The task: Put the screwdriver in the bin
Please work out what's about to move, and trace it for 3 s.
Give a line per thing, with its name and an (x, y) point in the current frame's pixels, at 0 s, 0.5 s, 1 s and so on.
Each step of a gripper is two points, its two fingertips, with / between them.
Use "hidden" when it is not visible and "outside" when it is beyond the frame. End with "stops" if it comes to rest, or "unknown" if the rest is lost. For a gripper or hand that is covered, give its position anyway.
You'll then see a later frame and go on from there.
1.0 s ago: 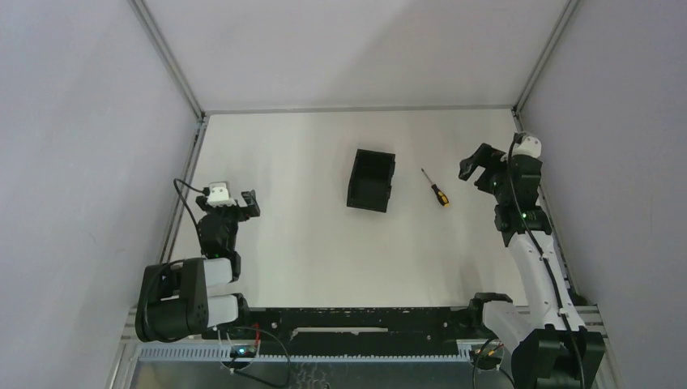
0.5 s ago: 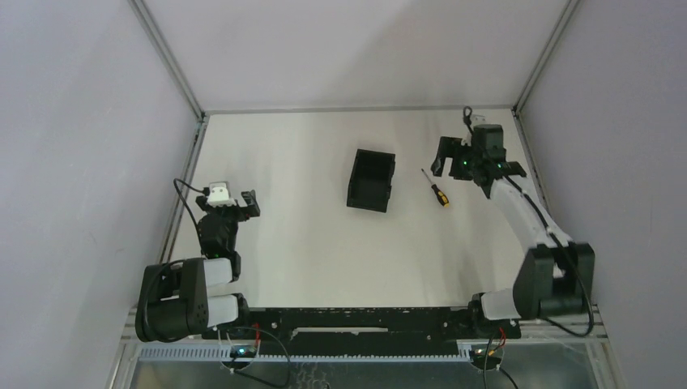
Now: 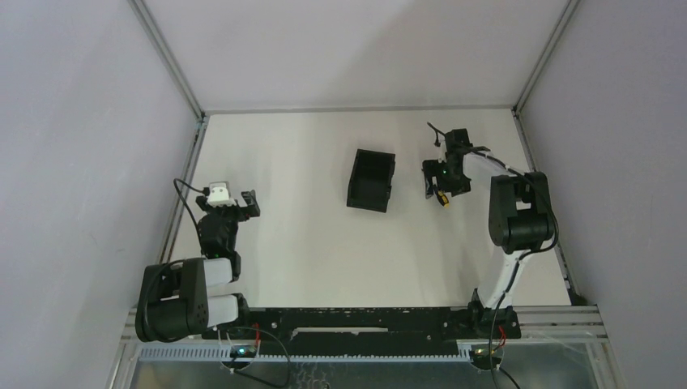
black and yellow screwdriver: (436, 188) (441, 185) (409, 181) (377, 176) (375, 183) stops
right gripper: (427, 196)/(458, 193) (437, 191)/(446, 191) (405, 185)/(414, 185) (373, 180)/(382, 180) (371, 186)/(380, 186) (383, 178)/(417, 183) (434, 171)/(479, 183)

